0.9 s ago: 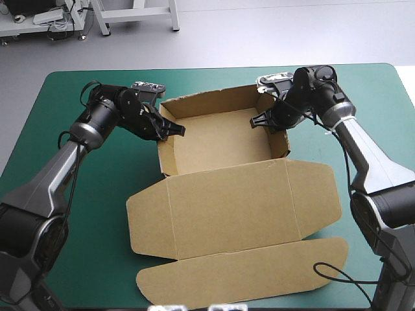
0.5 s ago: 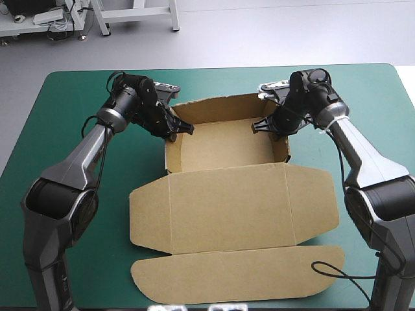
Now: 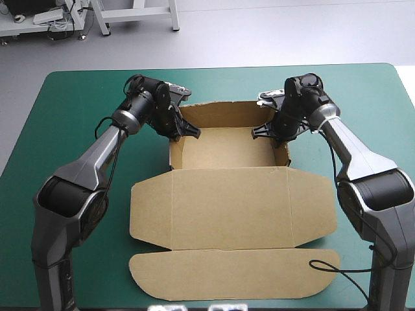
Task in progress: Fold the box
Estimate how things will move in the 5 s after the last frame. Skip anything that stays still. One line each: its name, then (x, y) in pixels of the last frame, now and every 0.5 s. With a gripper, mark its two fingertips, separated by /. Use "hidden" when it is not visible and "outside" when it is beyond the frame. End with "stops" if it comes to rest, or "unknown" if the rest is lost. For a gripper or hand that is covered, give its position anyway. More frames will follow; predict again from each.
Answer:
open cardboard box: (233, 205) (233, 207) (233, 206) (232, 206) (232, 206) (235, 207) (264, 197) (318, 178) (348, 172) (356, 173) (355, 171)
left gripper: (174, 139)/(178, 140) (174, 140)/(178, 142) (153, 144)/(157, 147) (131, 149)/(135, 152) (112, 182)/(116, 185) (108, 209)/(111, 212) (105, 221)/(108, 225) (102, 221)/(106, 224) (98, 221)/(102, 224) stops
right gripper: (274, 146)/(278, 145) (273, 146)/(278, 145) (271, 139)/(279, 137) (270, 131)/(280, 129) (266, 131)/(278, 128) (271, 140)/(277, 138) (306, 137)/(309, 136) (369, 125)/(373, 124) (404, 123)/(406, 123) (412, 123)/(414, 122) (404, 119)/(414, 117)

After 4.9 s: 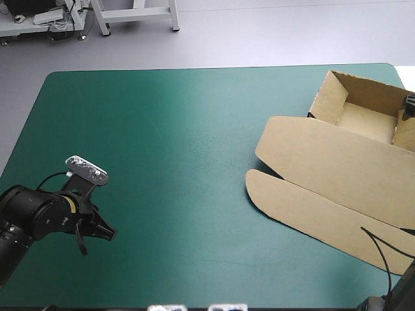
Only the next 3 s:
left gripper: (97, 221)/(101, 224) (101, 221)/(104, 224) (109, 218)/(112, 221) (118, 211)/(121, 214) (125, 214)/(128, 217) (123, 222)/(126, 226) (124, 227)/(127, 230)
right gripper: (404, 119)/(414, 117) outside (362, 56)/(375, 58) (295, 123)/(303, 115) (305, 195)/(307, 188) (318, 231)/(320, 225) (318, 231)/(321, 225)

